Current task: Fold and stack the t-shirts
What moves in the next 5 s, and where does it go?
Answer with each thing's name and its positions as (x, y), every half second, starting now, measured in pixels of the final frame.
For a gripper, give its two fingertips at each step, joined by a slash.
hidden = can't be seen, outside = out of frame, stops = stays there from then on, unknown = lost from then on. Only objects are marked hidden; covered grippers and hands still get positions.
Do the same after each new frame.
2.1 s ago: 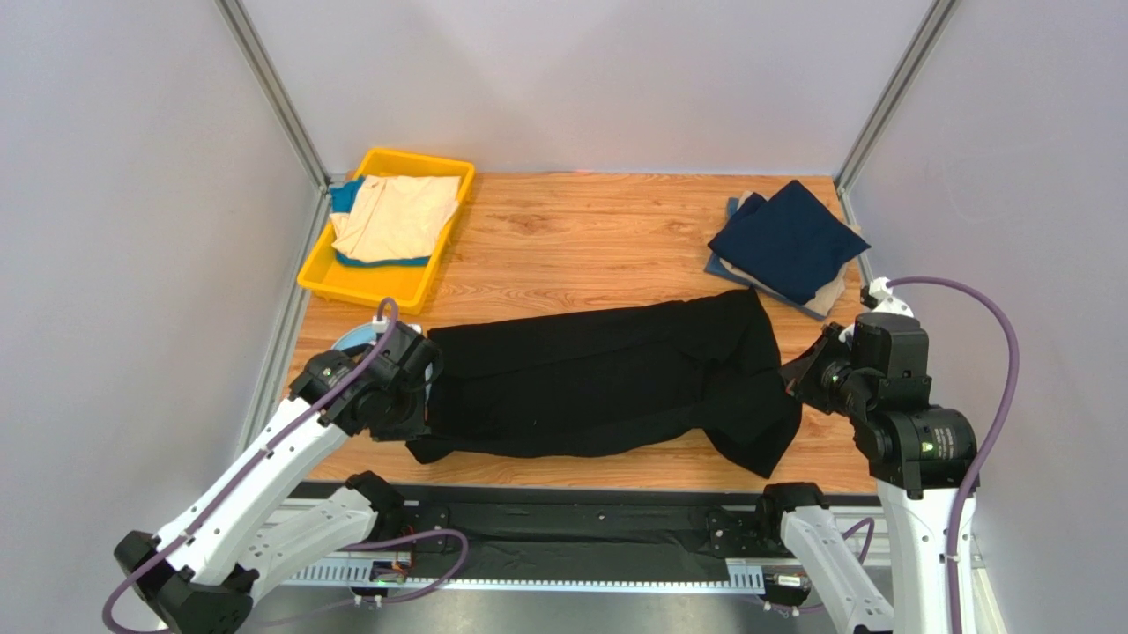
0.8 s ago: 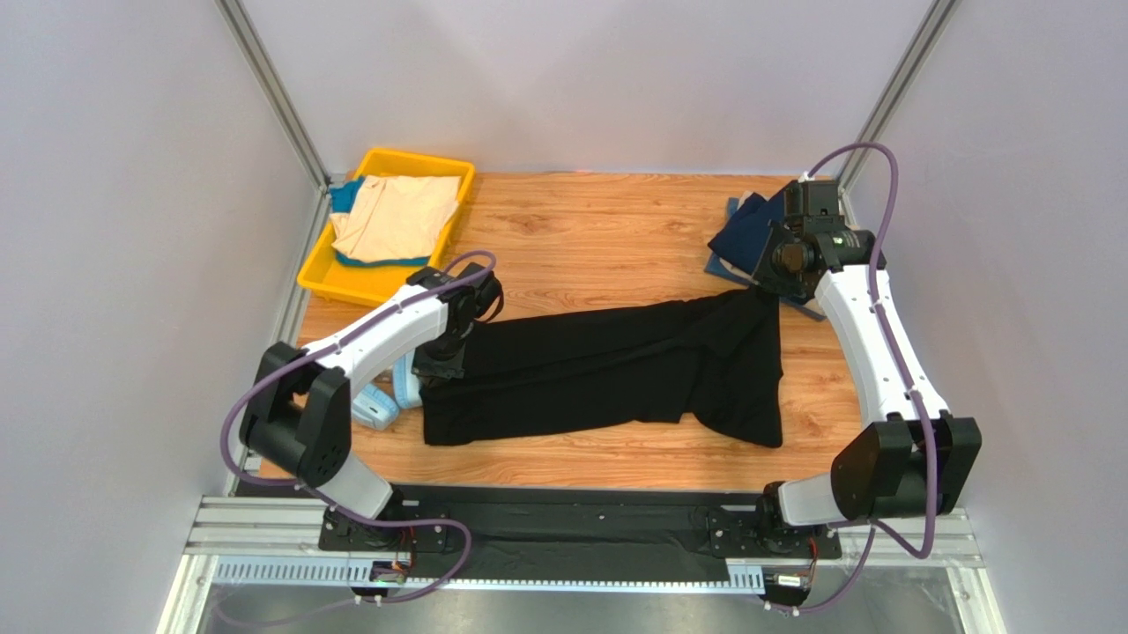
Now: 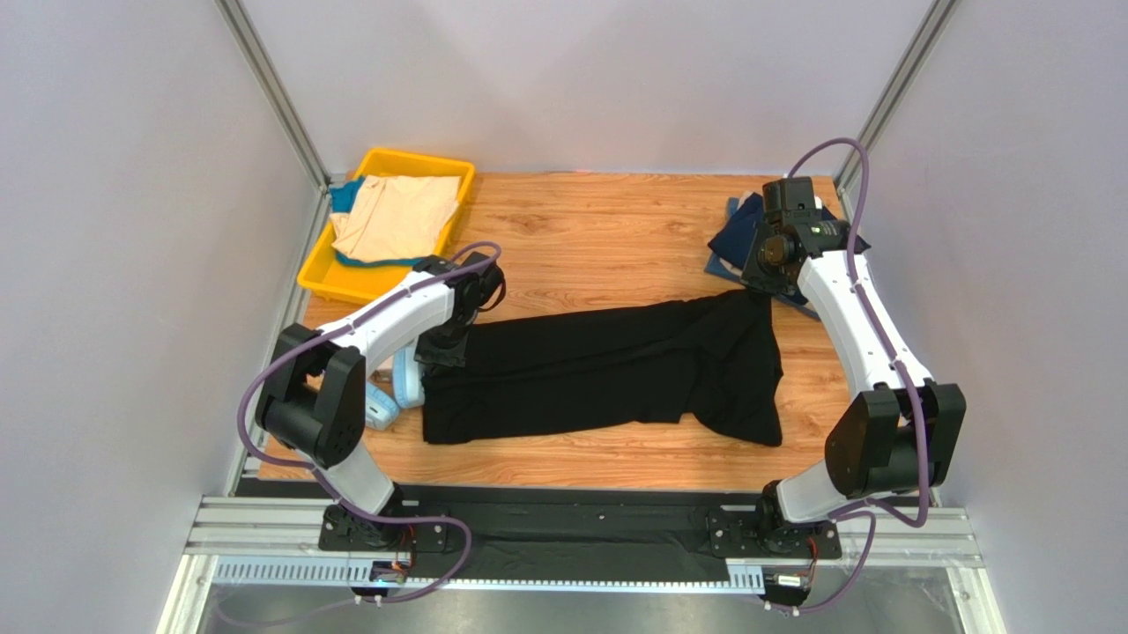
robot's left gripper: (427, 374)/(427, 374) (426, 356)/(428, 356) (448, 351)/(450, 351) (475, 395)/(476, 395) (480, 403)/(480, 403) (494, 392)/(494, 392) (496, 400)/(496, 400) (495, 399)/(495, 399) (495, 399)/(495, 399) (506, 386)/(508, 386) (581, 388)/(581, 388)
robot's right gripper: (755, 287)/(755, 287) (756, 283)/(756, 284) (747, 281)/(767, 287) (736, 305)/(761, 311) (725, 354)/(746, 357) (729, 376)/(729, 376) (735, 383)/(735, 383) (745, 380)/(746, 380) (756, 357)/(756, 357) (774, 325)/(784, 330) (766, 387)/(766, 387)

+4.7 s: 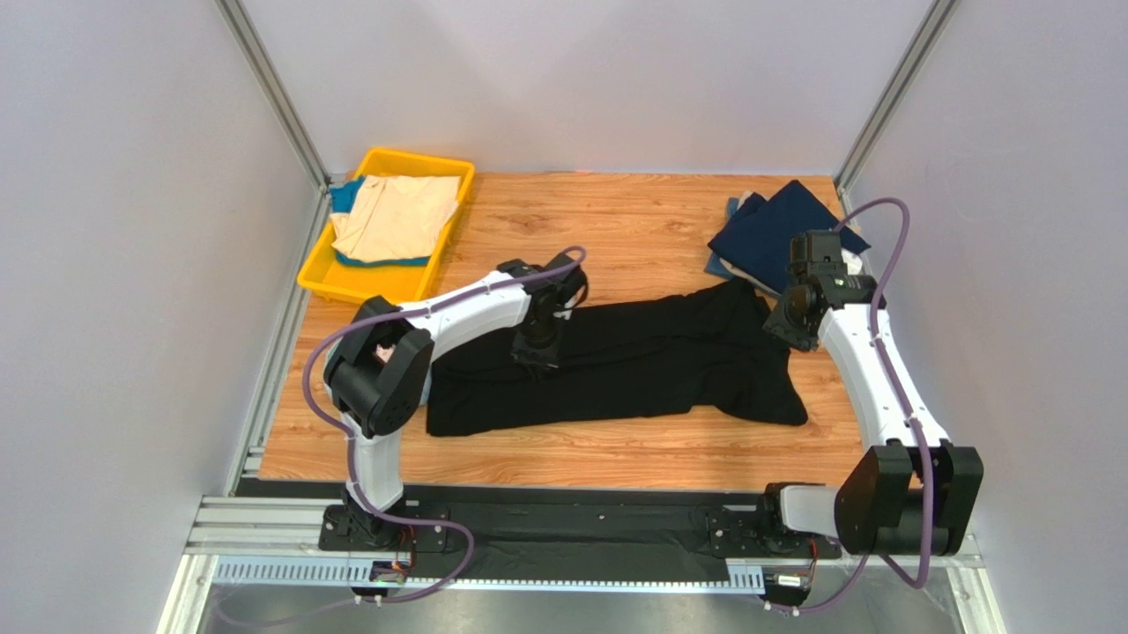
robot's left gripper: (538, 377)/(542, 378) (581, 389)/(581, 389) (567, 387)/(567, 387) (567, 386)/(567, 386) (548, 381)/(549, 381) (529, 402)/(529, 403) (539, 399)/(539, 399) (549, 387)/(549, 387) (569, 367)/(570, 367) (565, 354)/(569, 356) (522, 392)/(522, 392)
robot's right gripper: (776, 335)/(789, 342) (763, 396)/(763, 396) (782, 393)/(782, 393) (790, 380)/(790, 381) (787, 315)/(792, 321) (727, 340)/(734, 345) (729, 342)/(729, 342) (763, 345)/(763, 345) (765, 333)/(768, 336) (761, 300)/(768, 306) (729, 351)/(735, 356)

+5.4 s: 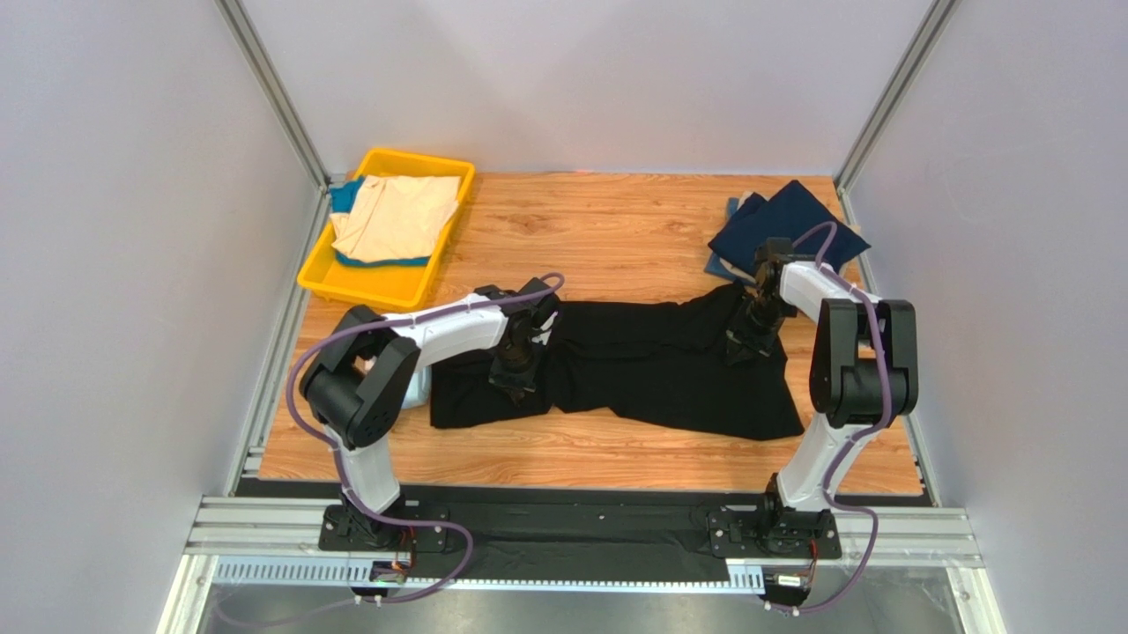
black t-shirt: (624, 363) (602, 366) (588, 368) (581, 374) (580, 375) (577, 375) (571, 375) (585, 362) (599, 341) stops
robot's left gripper: (520, 404)/(520, 404) (521, 442)/(521, 442) (550, 475)/(550, 475) (582, 482)/(582, 482) (601, 458)/(601, 458) (577, 439)/(577, 439) (577, 451)/(577, 451) (607, 443)/(607, 443) (610, 403)/(610, 403) (608, 400)/(608, 400) (597, 377)/(602, 380)
robot's right gripper: (729, 361)/(729, 361) (684, 328)/(684, 328) (643, 287)/(643, 287) (618, 268)/(619, 268) (625, 232)/(642, 240) (646, 317)/(664, 322) (639, 304)/(640, 304) (625, 278)/(625, 278) (659, 262)/(660, 262) (658, 262)/(671, 269) (654, 291)/(673, 299)

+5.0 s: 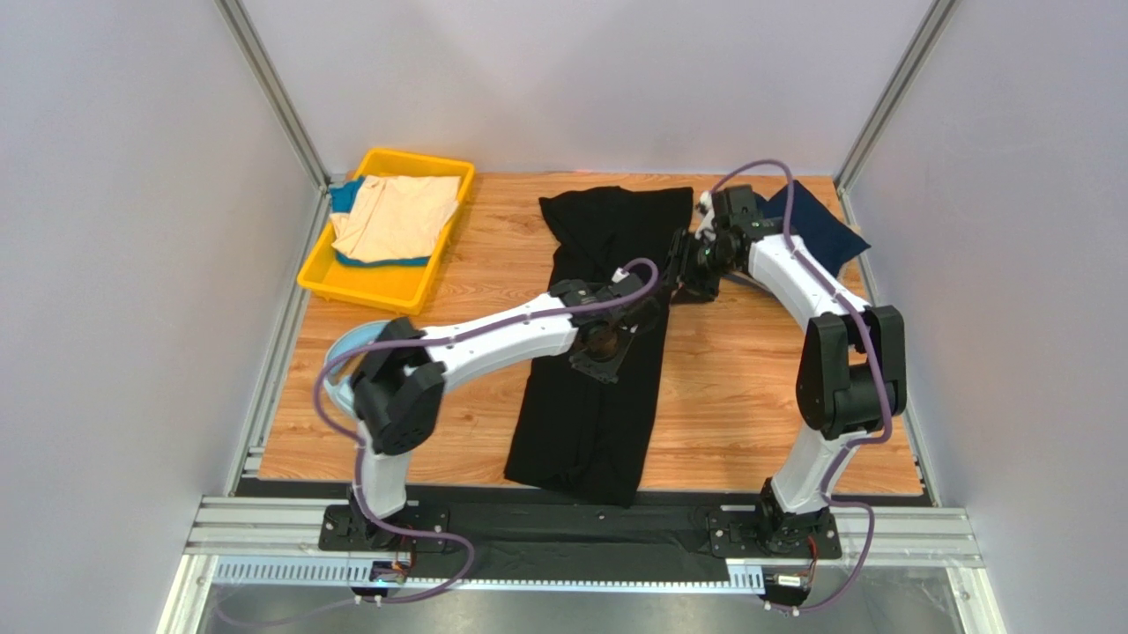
black t-shirt: (599, 336) (599, 336) (599, 336) (599, 336) (599, 336) (601, 334) (607, 318) (609, 294) (610, 283) stops
robot's left gripper: (597, 377)/(602, 380) (488, 406)/(498, 408) (503, 427)/(516, 428) (518, 442)/(530, 443) (522, 451)/(523, 451) (520, 456)/(520, 456) (532, 413)/(532, 413) (563, 334)/(563, 334) (555, 316)/(555, 316) (556, 307)/(556, 307) (553, 302)/(554, 302)
robot's right gripper: (654, 291)/(673, 299) (659, 388)/(683, 398) (649, 425)/(673, 439) (627, 443)/(652, 457) (607, 478)/(614, 481) (628, 478)/(628, 478) (632, 433)/(632, 433) (638, 363)/(638, 363) (651, 336)/(651, 336) (649, 329)/(652, 329) (649, 328)/(661, 329)

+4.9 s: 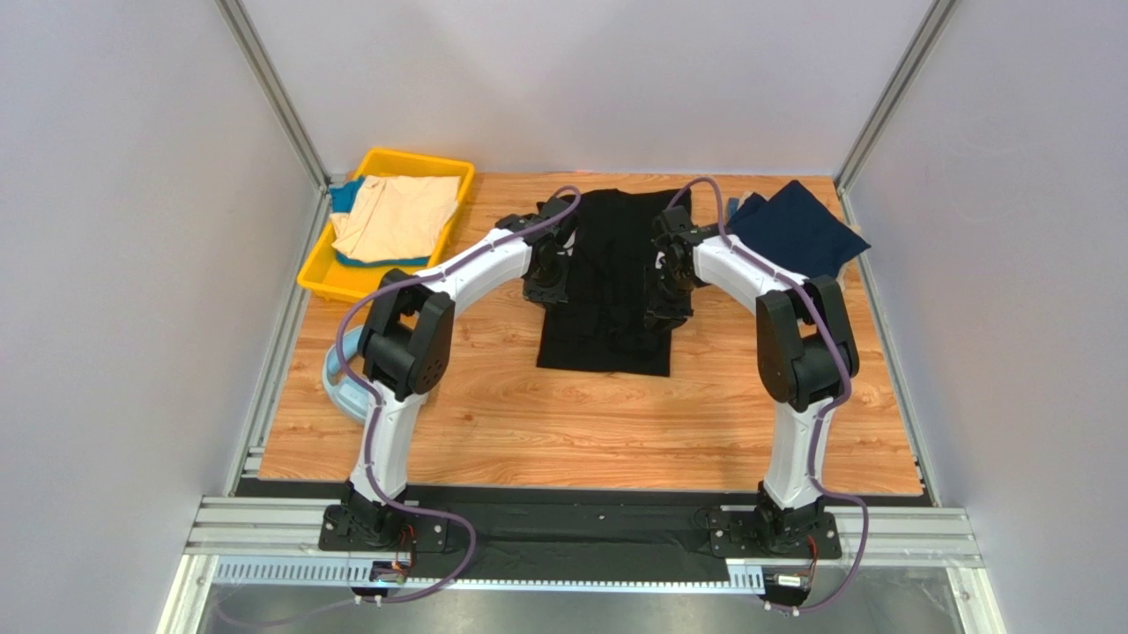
black t-shirt: (610, 280) (613, 278) (613, 278) (613, 278) (616, 281) (631, 325) (634, 339) stops
robot's left gripper: (553, 309)/(553, 309) (530, 299)/(538, 300) (546, 337)/(554, 338) (561, 354)/(567, 356) (567, 357)/(567, 357) (579, 402)/(579, 402) (579, 432)/(579, 432) stops
robot's right gripper: (647, 330)/(658, 331) (661, 324)/(675, 326) (672, 354)/(691, 357) (647, 358)/(665, 359) (648, 357)/(648, 357) (654, 416)/(655, 416) (674, 431)/(674, 431) (672, 400)/(672, 400) (658, 347)/(658, 347) (677, 350)/(678, 350) (673, 321)/(680, 321)

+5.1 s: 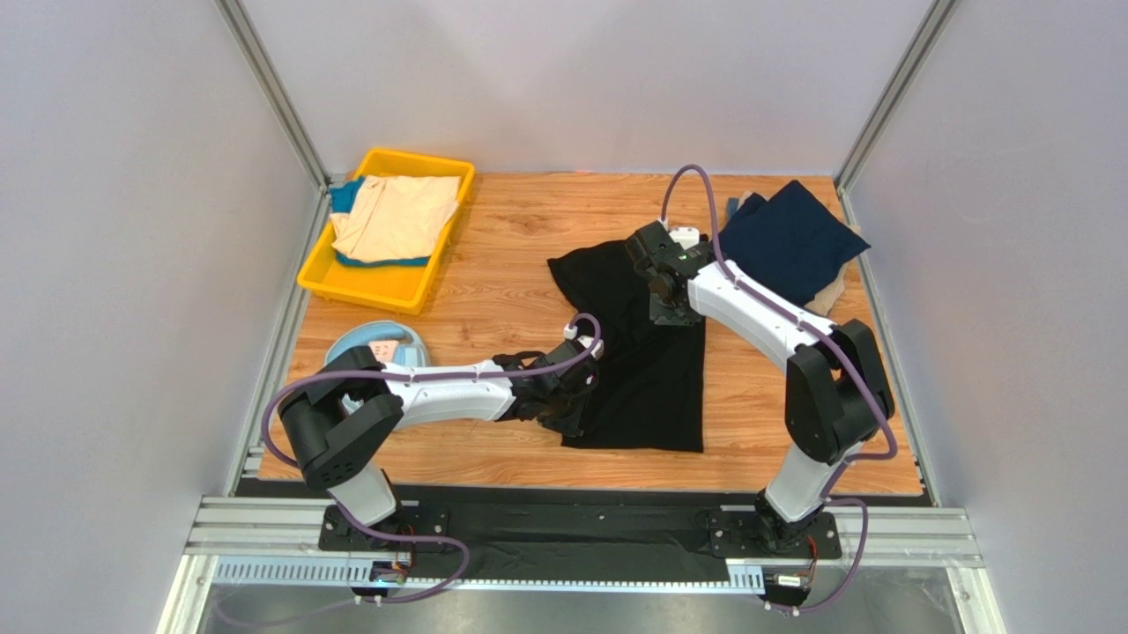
black t-shirt: (634, 340) (620, 350) (620, 350) (617, 349) (618, 349) (619, 349) (619, 349) (617, 349) (612, 348) (615, 363) (619, 329)
robot's left gripper: (578, 432)/(578, 432) (571, 414)/(571, 414) (575, 393)/(575, 393) (576, 332)/(576, 332) (542, 342)/(550, 344) (524, 393)/(538, 394) (533, 408)/(547, 407) (536, 419)/(549, 418) (556, 432)/(556, 432) (537, 425)/(537, 425) (552, 337)/(552, 337)
robot's right gripper: (673, 321)/(680, 321) (679, 371)/(684, 371) (658, 403)/(658, 403) (655, 403)/(655, 403) (656, 396)/(672, 396) (663, 418)/(708, 422) (661, 433)/(702, 438) (637, 425)/(667, 430) (630, 428)/(631, 429) (649, 440)/(649, 440) (646, 376)/(646, 376)

